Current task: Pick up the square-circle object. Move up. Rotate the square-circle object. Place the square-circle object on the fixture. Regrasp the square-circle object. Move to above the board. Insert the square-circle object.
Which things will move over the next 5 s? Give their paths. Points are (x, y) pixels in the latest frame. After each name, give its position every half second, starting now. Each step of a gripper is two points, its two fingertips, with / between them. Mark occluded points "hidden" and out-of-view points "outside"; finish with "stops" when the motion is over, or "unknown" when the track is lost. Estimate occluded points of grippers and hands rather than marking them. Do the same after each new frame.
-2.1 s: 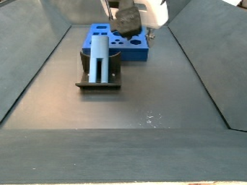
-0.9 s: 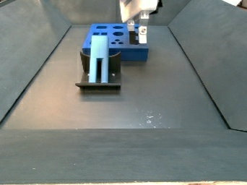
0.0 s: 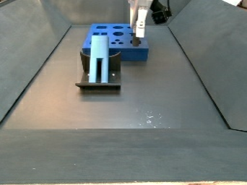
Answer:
light blue square-circle peg: (99, 58) (99, 58) (99, 58) (99, 58) (98, 58) (97, 56) (105, 51) (124, 35) (145, 21) (165, 16) (181, 16)
gripper: (135, 45)/(139, 38) (126, 46)/(128, 39) (117, 46)/(117, 39) (110, 46)/(108, 39) (104, 46)/(102, 39) (100, 45)/(97, 41) (108, 37)/(108, 32) (124, 19)/(125, 11) (145, 5)/outside (168, 1)/outside (175, 0)/outside

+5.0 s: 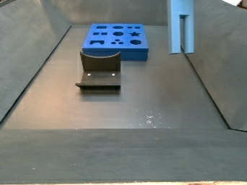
light blue square-circle peg: (181, 16) (181, 17) (181, 18) (180, 18) (178, 18) (174, 18) stops
gripper: (175, 0)/outside (173, 0)/outside outside outside outside outside outside outside outside outside outside

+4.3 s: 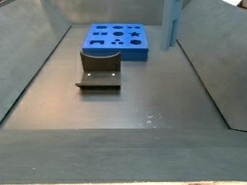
light blue square-circle peg: (172, 19) (172, 19) (173, 19) (173, 19) (173, 19) (173, 19) (172, 20) (172, 20) (171, 20) (170, 30) (167, 45)
gripper: outside outside outside outside outside outside outside outside outside (179, 11)/(164, 11) (174, 32)/(160, 33)

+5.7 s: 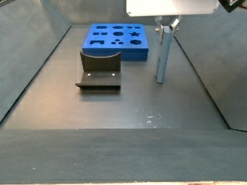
gripper: (171, 41)/(158, 41) (177, 41)/(152, 42) (184, 26)/(152, 27) (186, 15)/(155, 17) (184, 14)/(157, 19) (180, 13)/(160, 20) (176, 12)/(165, 21) (172, 12)/(170, 22) (167, 11)/(175, 22) (163, 12)/(180, 22) (159, 12)/(184, 21)

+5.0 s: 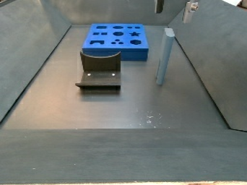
light blue square-circle peg: (165, 56) (165, 56) (165, 56) (165, 56) (165, 56) (165, 56) (164, 49) (164, 30) (164, 11) (162, 1) hidden
gripper: (159, 12)/(184, 21) (156, 13)/(187, 20) (154, 14)/(188, 19) (154, 16)/(188, 17) (154, 23)/(187, 23) (151, 41)/(181, 41) (156, 39)/(170, 39) (157, 17)/(171, 18) outside outside outside

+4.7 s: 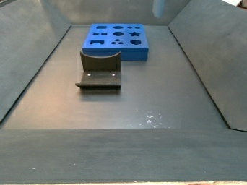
light blue square-circle peg: (160, 0) hidden hidden (143, 0) (141, 0) (139, 0) (139, 0) (138, 3) (136, 6) (136, 7) (135, 8)

